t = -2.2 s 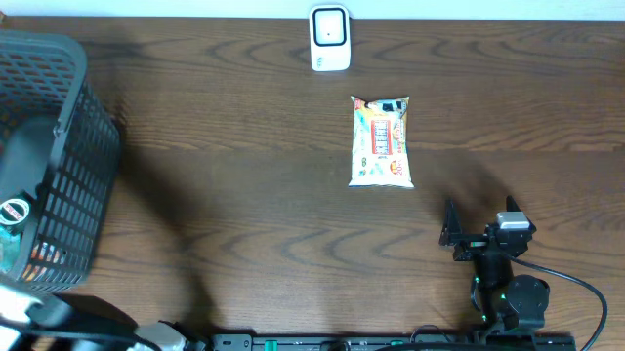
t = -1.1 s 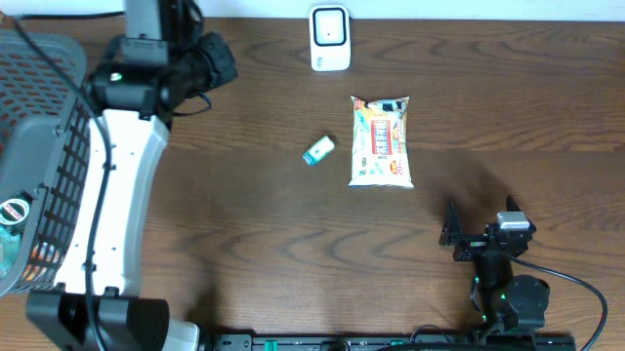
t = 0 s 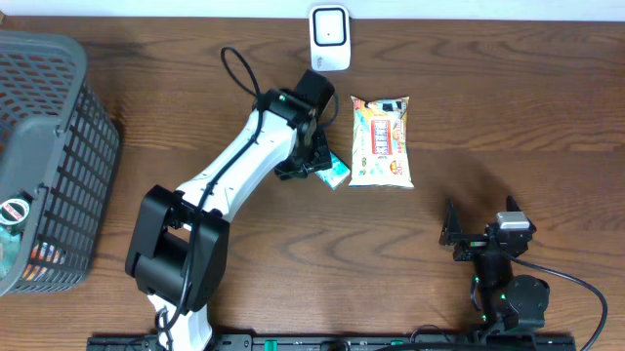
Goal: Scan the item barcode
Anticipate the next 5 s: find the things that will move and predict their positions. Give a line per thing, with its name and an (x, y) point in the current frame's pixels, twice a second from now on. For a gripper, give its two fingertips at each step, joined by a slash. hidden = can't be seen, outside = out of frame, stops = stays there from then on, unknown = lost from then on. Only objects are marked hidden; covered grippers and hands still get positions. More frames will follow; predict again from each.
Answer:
teal tissue pack: (330, 169) (331, 170) (332, 170) (333, 157) (335, 141) (337, 129) (339, 128) stops
robot's left gripper: (298, 172)/(322, 166) (306, 176)/(326, 163) (309, 176)/(328, 162) (322, 171)/(328, 167) (327, 132)/(329, 131) (337, 121)/(339, 121) (334, 121)/(338, 122) (335, 121)/(354, 124) (320, 102)/(342, 104) (164, 23)/(202, 12) outside

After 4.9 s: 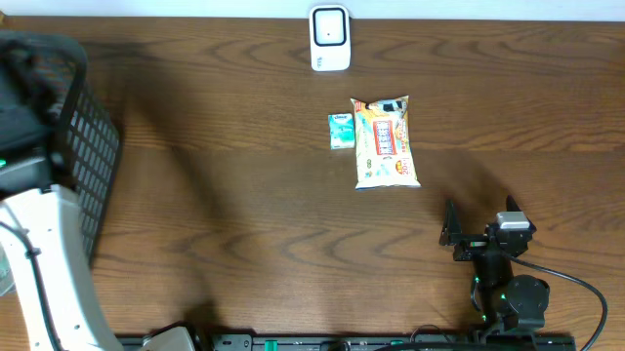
orange tissue pack: hidden (42, 259) (42, 259) (42, 259) hidden hidden (55, 240) (46, 235) (43, 233) (45, 233) (48, 233)
robot's left gripper: outside outside (1, 254)/(15, 218) (13, 271)/(17, 231) (25, 272)/(24, 237) (32, 267)/(31, 253) (38, 251)/(38, 249) outside outside (3, 234)/(0, 190) (41, 251)/(30, 209)

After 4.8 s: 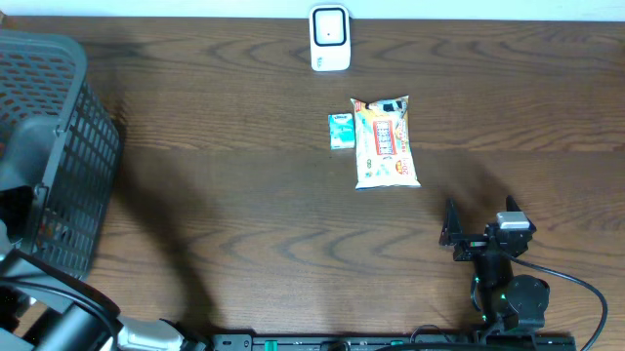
orange tissue pack: (47, 233) (51, 233) (52, 228) (17, 191) (2, 108) (124, 100) (279, 113) (309, 128) (311, 135) stops
robot's left gripper: (33, 248)/(25, 205) (40, 252)/(31, 219) (36, 239)/(34, 230) (10, 204)/(10, 202) outside (155, 46)/(155, 44) (293, 102)/(294, 102) (298, 125)/(299, 125) (302, 122)/(310, 122) (280, 104)/(303, 104) (181, 104)/(230, 105)

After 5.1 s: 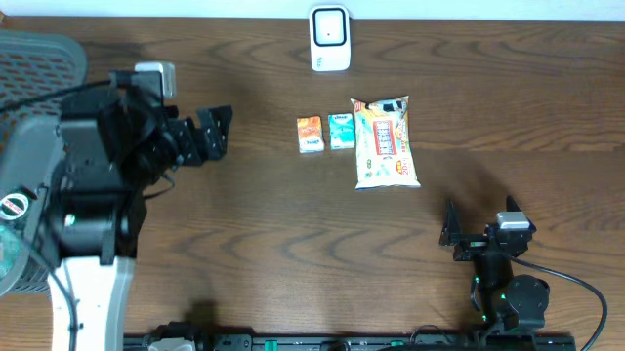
robot's left gripper: (177, 109)/(228, 112) (160, 134)/(215, 131) (155, 141)/(213, 137) (125, 114)/(195, 114) (120, 102)/(192, 102) (92, 83)/(169, 77) outside/(76, 53) outside outside outside outside/(15, 168)

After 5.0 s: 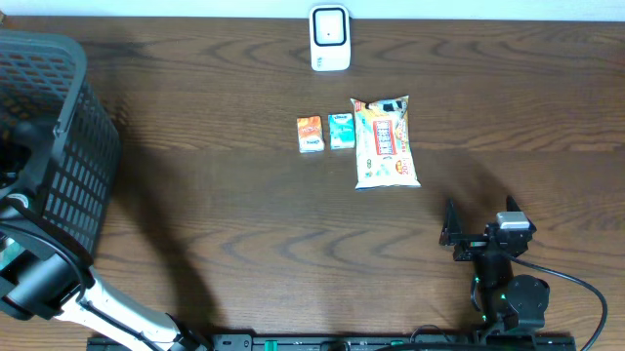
dark green packet with round label: (14, 206) hidden hidden hidden hidden hidden hidden (129, 14) (166, 44) (227, 95) (277, 136)
robot's left gripper: outside/(15, 168) (2, 223)/(30, 185) outside/(26, 186) (2, 222)/(25, 191) (11, 224)/(31, 197) outside/(15, 171) outside (64, 49)/(79, 18) (224, 52)/(256, 39) (258, 89)/(289, 85) (256, 118)/(285, 114)

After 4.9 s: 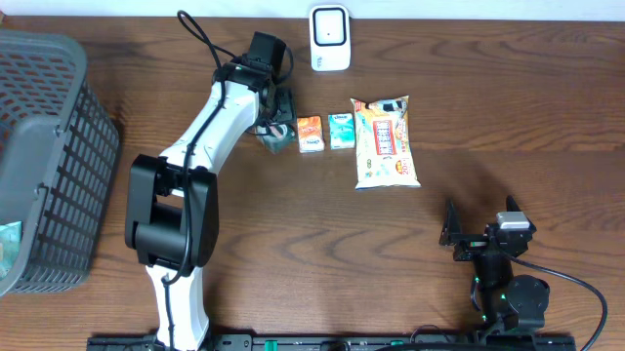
robot's left gripper: (256, 116)/(286, 112) (256, 119)/(285, 115) (178, 50)/(228, 41) outside outside outside outside outside outside/(10, 224) outside/(1, 241) outside/(1, 250)

